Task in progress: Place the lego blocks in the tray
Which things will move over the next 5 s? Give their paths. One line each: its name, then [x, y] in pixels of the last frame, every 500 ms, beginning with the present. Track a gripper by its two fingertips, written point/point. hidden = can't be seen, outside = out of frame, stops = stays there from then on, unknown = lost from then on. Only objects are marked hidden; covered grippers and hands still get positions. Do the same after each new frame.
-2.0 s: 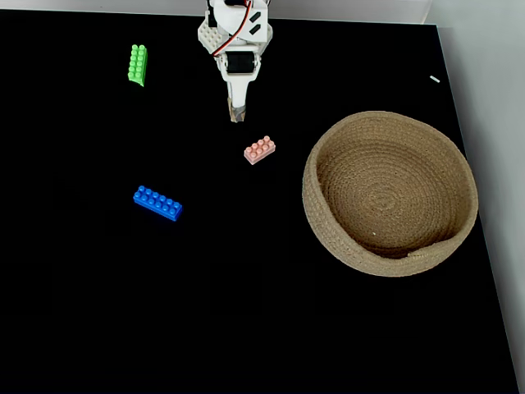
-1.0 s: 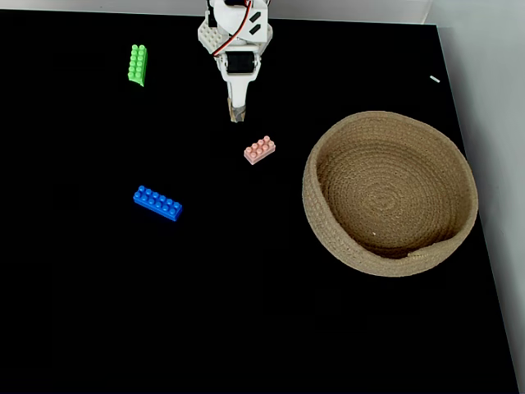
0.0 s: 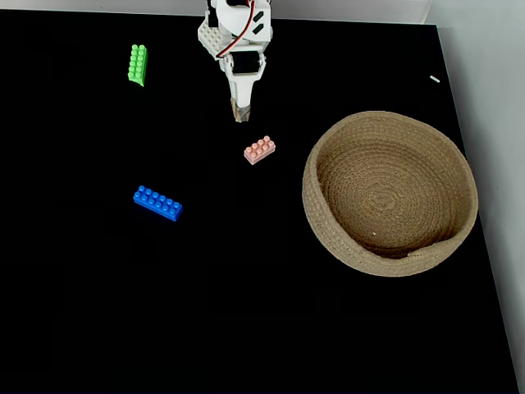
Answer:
blue lego block: [158, 203] [158, 203] [158, 203] [158, 203] [179, 183] [205, 159] [237, 144] [292, 167] [346, 190] [379, 204] [379, 204]
white robot gripper: [242, 121]/[240, 118] [241, 124]/[240, 120] [213, 140]/[225, 124] [152, 188]/[180, 160] [162, 181]/[187, 155] [189, 161]/[208, 139] [215, 146]/[228, 127] [241, 150]/[246, 129] [267, 154]/[265, 130] [277, 156]/[263, 128] [268, 158]/[246, 130]

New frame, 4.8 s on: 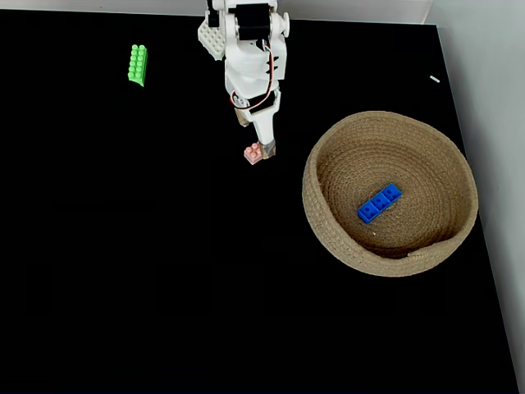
pink lego block: [259, 150] [259, 150] [258, 148] [297, 147] [336, 146] [353, 161] [345, 184] stops
white robot gripper: [268, 156]/[244, 124] [267, 161]/[249, 138] [259, 162]/[253, 142] [293, 159]/[291, 139] [327, 157]/[329, 136] [335, 163]/[341, 136] [274, 165]/[286, 128] [181, 133]/[212, 102] [117, 90]/[175, 76] [91, 65]/[147, 67] [77, 66]/[125, 75]

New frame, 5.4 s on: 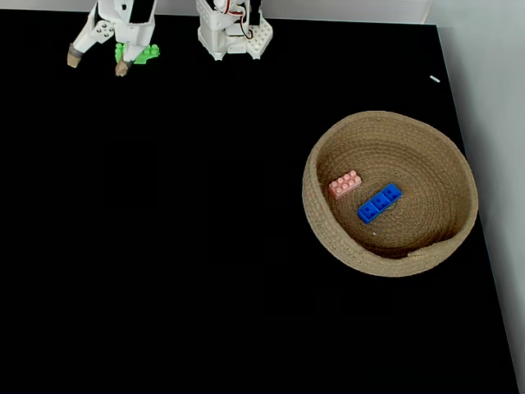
green lego block: [136, 53] [136, 53] [136, 53] [136, 53] [136, 53] [136, 53] [136, 53] [134, 56] [134, 78] [191, 110] [313, 155]
white robot gripper: [72, 66]/[121, 75] [112, 89]/[121, 90] [119, 92]/[127, 76] [126, 94]/[134, 61] [116, 76]/[127, 40] [137, 74]/[145, 38] [138, 77]/[146, 45] [137, 70]/[141, 50] [135, 93]/[141, 73] [194, 125]/[203, 103] [315, 155]/[315, 133]

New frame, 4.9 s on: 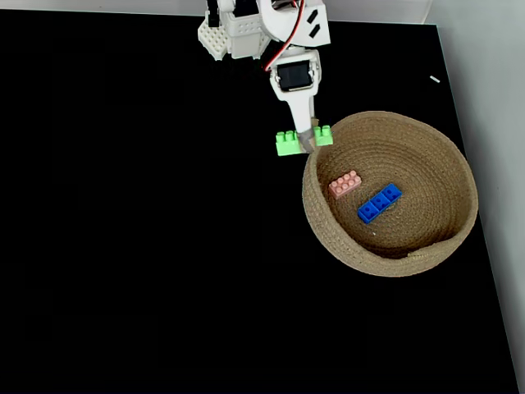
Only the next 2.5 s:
green lego block: [304, 140] [349, 214] [358, 229] stops
white robot gripper: [309, 151]/[311, 130] [339, 172]/[333, 141] [258, 135]/[258, 121] [213, 113]/[214, 109] [214, 116]/[213, 112] [213, 117]/[212, 114]

